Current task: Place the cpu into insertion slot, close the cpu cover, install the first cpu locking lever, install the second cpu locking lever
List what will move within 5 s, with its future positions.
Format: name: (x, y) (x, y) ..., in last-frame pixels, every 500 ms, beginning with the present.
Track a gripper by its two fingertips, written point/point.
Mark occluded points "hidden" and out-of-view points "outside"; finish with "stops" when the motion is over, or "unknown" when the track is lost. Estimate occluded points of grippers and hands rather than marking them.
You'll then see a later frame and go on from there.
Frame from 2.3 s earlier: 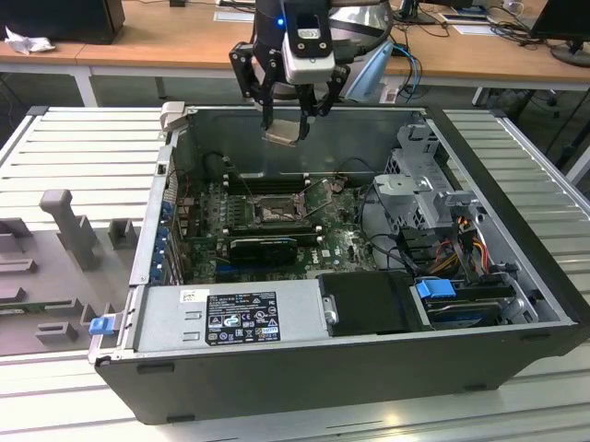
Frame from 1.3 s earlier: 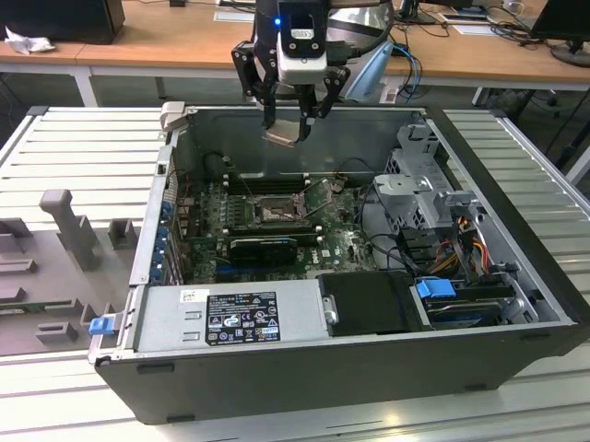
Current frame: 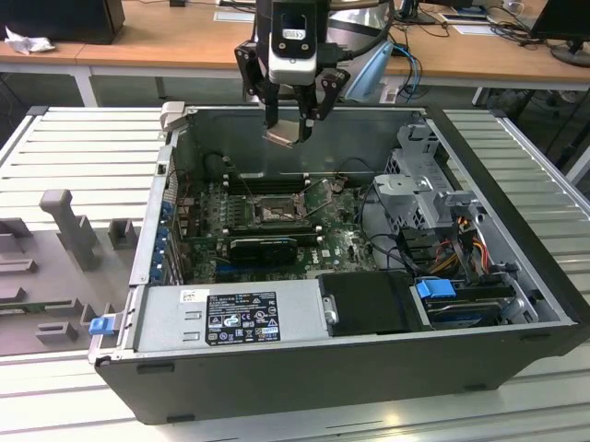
gripper: (303, 140)/(275, 128) (302, 143)/(275, 131) (302, 146)/(276, 133) (302, 148)/(278, 134) (302, 149)/(279, 134) (301, 150)/(280, 134) (301, 151)/(282, 134) (301, 152)/(283, 135) stops

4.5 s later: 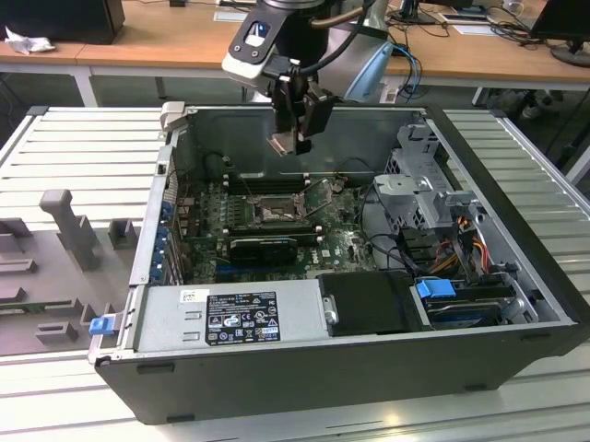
gripper: (301, 153)/(285, 135) (301, 154)/(287, 135) (300, 154)/(288, 136) (300, 155)/(289, 136) (300, 156)/(290, 137) (299, 157)/(292, 138) (298, 158)/(293, 138) stops

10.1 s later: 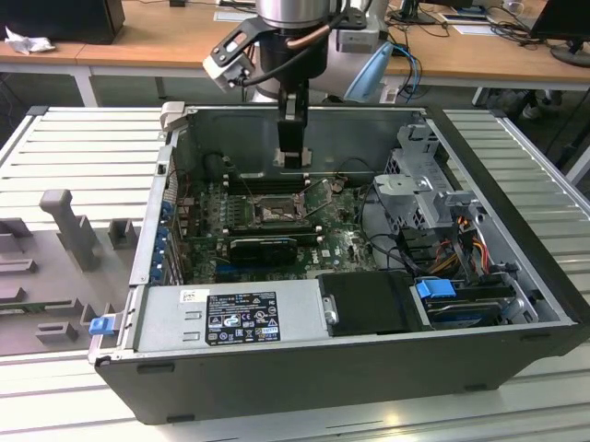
silver CPU chip: (292, 158) (292, 161) (291, 165) (290, 168) (290, 171) (290, 176) (291, 181) (291, 186) (290, 189) (289, 192) (288, 196)
gripper: (294, 169)/(296, 149) (295, 171)/(294, 151) (297, 171)/(292, 151) (295, 174)/(288, 154) (293, 181)/(288, 161) (293, 186)/(289, 167) (294, 193)/(291, 173) (295, 198)/(292, 178) (294, 199)/(291, 180) (292, 205)/(289, 185) (290, 209)/(288, 190)

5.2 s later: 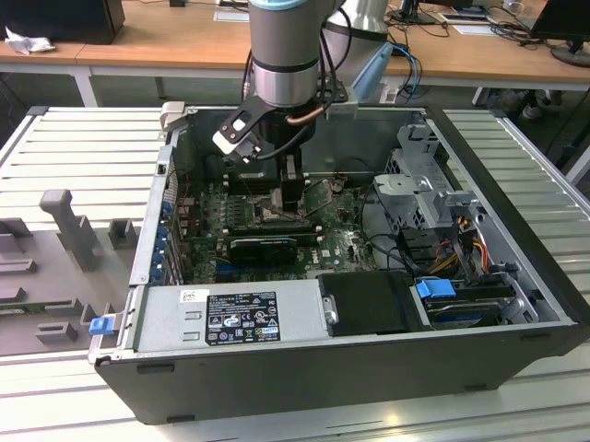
silver CPU chip: (287, 198) (286, 201) (284, 203) (281, 204) (280, 206) stops
gripper: (290, 211)/(287, 191) (289, 212)/(287, 193) (288, 215)/(286, 195) (283, 215)/(281, 196) (282, 218)/(279, 199) stops

